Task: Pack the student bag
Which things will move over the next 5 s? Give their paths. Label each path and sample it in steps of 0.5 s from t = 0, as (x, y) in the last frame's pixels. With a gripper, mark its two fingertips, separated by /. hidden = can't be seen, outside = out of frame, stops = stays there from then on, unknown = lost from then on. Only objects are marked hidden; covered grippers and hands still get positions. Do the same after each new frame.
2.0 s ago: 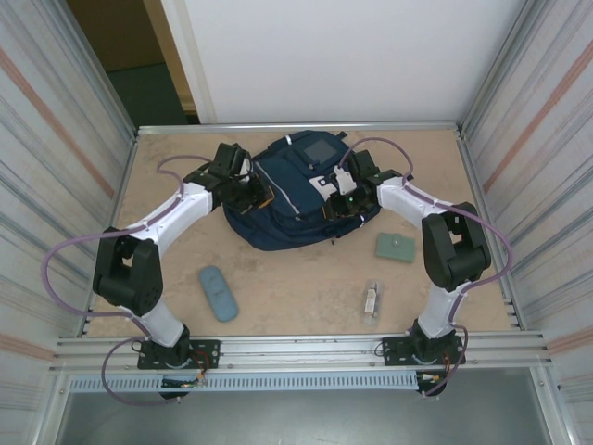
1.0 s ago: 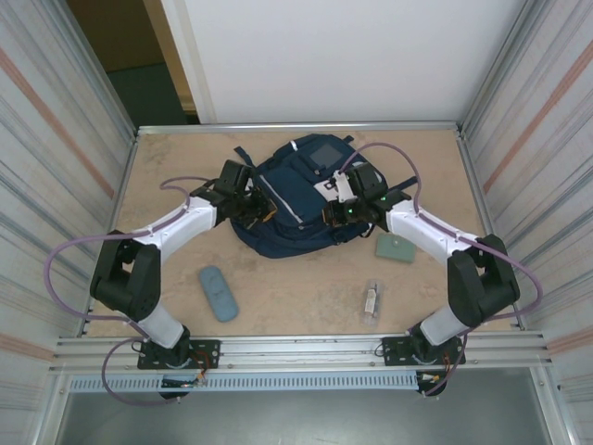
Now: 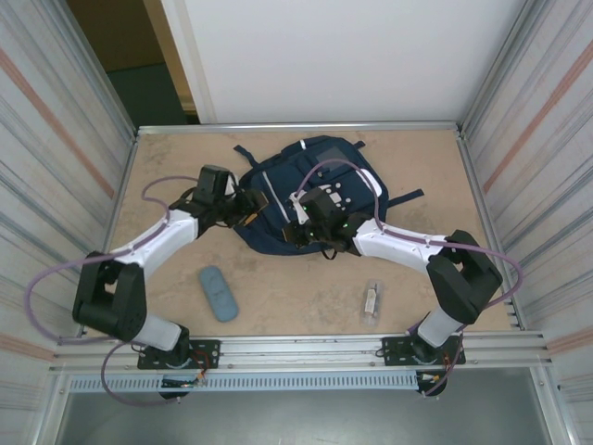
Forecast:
left gripper: (266, 205)/(262, 210) (283, 222)/(279, 228) (296, 234)/(289, 241) (295, 236)/(288, 242) (289, 235)/(283, 240) (272, 230)/(268, 235) (256, 228)/(254, 233) (249, 229)/(248, 233) (259, 225)/(258, 229) (269, 221)/(268, 225) (284, 232)/(284, 236)
right gripper: (284, 234)/(285, 238) (294, 231)/(296, 238) (317, 217)/(320, 227) (322, 214)/(324, 225) (318, 213)/(322, 223) (293, 219)/(298, 230) (275, 228)/(283, 238) (272, 237)/(281, 244) (277, 229)/(283, 234) (285, 212)/(287, 217) (288, 202)/(290, 207)

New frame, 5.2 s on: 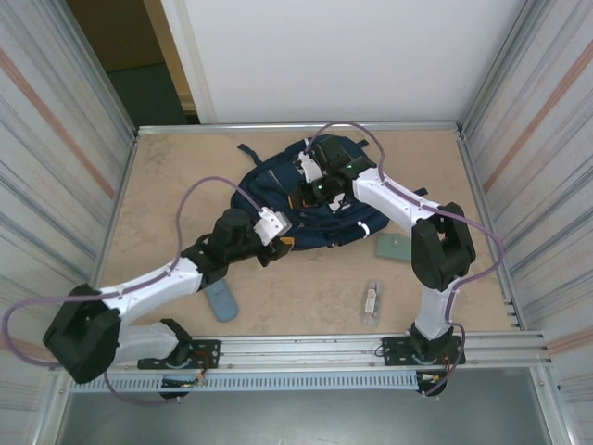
navy backpack: (311, 195) (309, 196) (308, 197) (308, 195) (307, 199) (310, 202) (318, 199) (324, 200) (322, 201) (322, 206) (326, 209)
left gripper: (293, 238)/(294, 242) (295, 232)/(297, 236) (296, 230)/(297, 234) (296, 226)/(298, 229) (286, 230)/(288, 232) (283, 233)/(284, 236) (292, 235)/(294, 238) (305, 237)/(306, 240) (296, 227)/(298, 230) (283, 228)/(284, 231) (271, 223)/(272, 226)
right gripper: (289, 199)/(291, 204) (286, 199)/(288, 204) (285, 199)/(286, 204) (283, 198)/(285, 202) (284, 205)/(286, 210) (289, 210)/(291, 214) (299, 207)/(301, 212) (304, 205)/(307, 210) (299, 206)/(302, 210) (302, 214)/(305, 219) (313, 225)/(317, 229)

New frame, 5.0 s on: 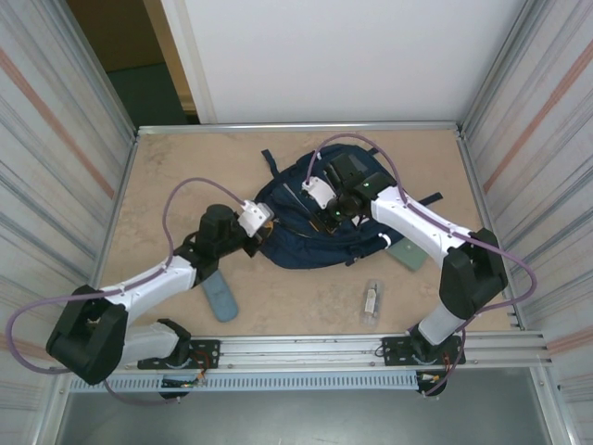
navy backpack: (326, 209) (322, 204) (297, 197) (297, 197) (297, 197) (297, 197) (297, 197) (297, 197) (299, 198) (301, 200) (303, 202)
left gripper: (271, 223)/(272, 226) (262, 214)/(262, 217) (275, 231)/(274, 234) (281, 232)/(280, 236) (280, 238)/(279, 241) (280, 238)/(279, 242) (276, 236)/(275, 240) (271, 235)/(271, 238) (286, 236)/(285, 239) (293, 238)/(292, 241) (289, 241)/(289, 244)
right gripper: (313, 225)/(317, 229) (318, 222)/(322, 226) (323, 218)/(327, 222) (308, 239)/(311, 243) (306, 245)/(309, 248) (308, 240)/(311, 244) (307, 238)/(310, 241) (306, 235)/(309, 238) (309, 218)/(312, 222) (312, 209)/(315, 213) (313, 210)/(316, 214)

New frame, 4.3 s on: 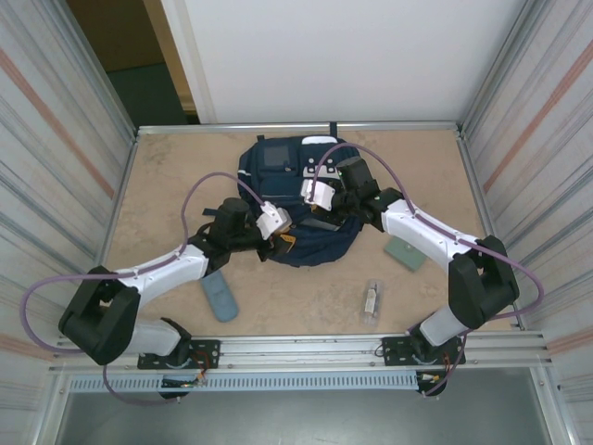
navy backpack: (300, 199) (302, 201) (304, 203) (306, 205) (307, 206) (308, 208) (310, 206) (316, 207) stops
left gripper: (295, 237)/(294, 240) (291, 240)/(290, 243) (287, 243)/(286, 246) (285, 245)/(285, 249) (293, 246)/(293, 249) (301, 247)/(301, 250) (299, 240)/(300, 244) (293, 232)/(293, 235) (278, 228)/(278, 232) (271, 224)/(270, 228) (282, 228)/(281, 232)

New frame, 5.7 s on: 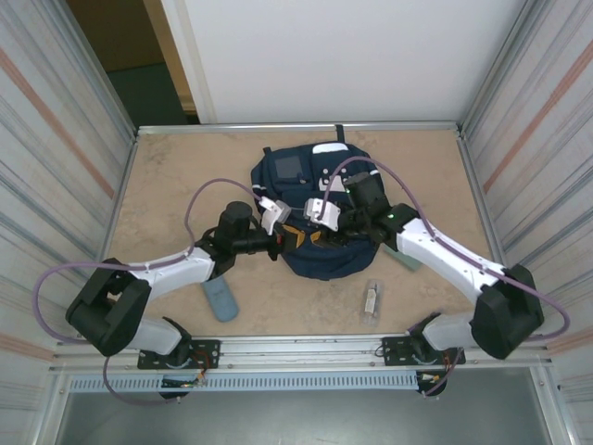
navy backpack: (318, 210) (317, 211) (312, 215) (313, 215) (313, 215) (313, 215) (313, 215) (304, 209) (300, 204) (300, 197) (299, 196)
left gripper: (304, 233)/(303, 236) (290, 229)/(289, 233) (262, 207)/(261, 210) (266, 206)/(270, 223) (270, 205)/(278, 236) (279, 206)/(287, 248) (299, 211)/(302, 224) (289, 200)/(290, 204) (283, 191)/(284, 195) (278, 170)/(279, 174) (275, 159)/(276, 163)
right gripper: (311, 236)/(314, 240) (308, 234)/(310, 237) (308, 230)/(310, 234) (309, 230)/(312, 234) (310, 230)/(313, 234) (310, 229)/(313, 233) (309, 223)/(312, 228) (340, 204)/(341, 217) (323, 227)/(325, 244) (245, 280)/(233, 295) (229, 291)/(208, 303)

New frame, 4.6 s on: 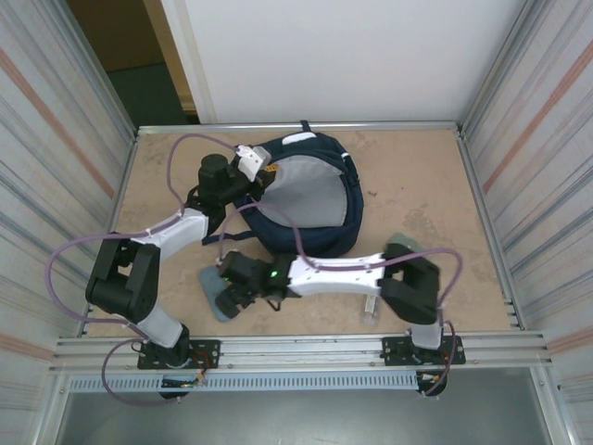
navy backpack: (300, 196) (299, 196) (299, 194) (298, 197) (315, 207) (313, 208) (312, 209) (315, 206) (317, 204) (320, 202) (322, 200)
blue glasses case: (219, 294) (222, 290) (267, 284) (326, 217) (322, 211) (313, 213) (304, 217) hidden hidden hidden hidden
left gripper: (276, 165)/(277, 169) (275, 158)/(276, 161) (276, 159)/(277, 163) (280, 161)/(281, 165) (301, 181)/(302, 184) (299, 184)/(300, 188) (300, 186)/(301, 190) (305, 183)/(306, 187) (309, 180)/(310, 183) (313, 177)/(314, 181) (316, 174)/(318, 178)
right gripper: (228, 291)/(212, 306) (229, 291)/(208, 302) (273, 287)/(252, 296) (329, 212)/(311, 218) (333, 222)/(311, 203) (328, 219)/(310, 197) (315, 234)/(301, 207) (315, 220)/(305, 198) (316, 206)/(309, 189) (316, 200)/(310, 185) (317, 197)/(310, 183)

